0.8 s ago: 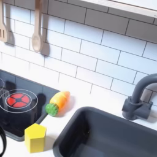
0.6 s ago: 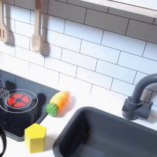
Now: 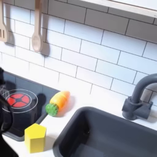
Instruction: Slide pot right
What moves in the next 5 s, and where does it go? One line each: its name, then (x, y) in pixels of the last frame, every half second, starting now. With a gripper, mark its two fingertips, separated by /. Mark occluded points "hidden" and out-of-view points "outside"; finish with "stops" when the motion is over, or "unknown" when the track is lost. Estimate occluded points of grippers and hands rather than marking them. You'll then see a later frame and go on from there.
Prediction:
gripper: outside outside/(3, 146) outside/(3, 122) outside outside outside outside outside outside outside outside

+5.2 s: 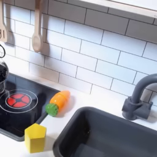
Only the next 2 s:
silver metal pot: (0, 77) (0, 81) (1, 85) (10, 95) (17, 104)
gripper: outside outside/(4, 88) outside/(7, 91) outside/(17, 102) (3, 104)/(23, 111)

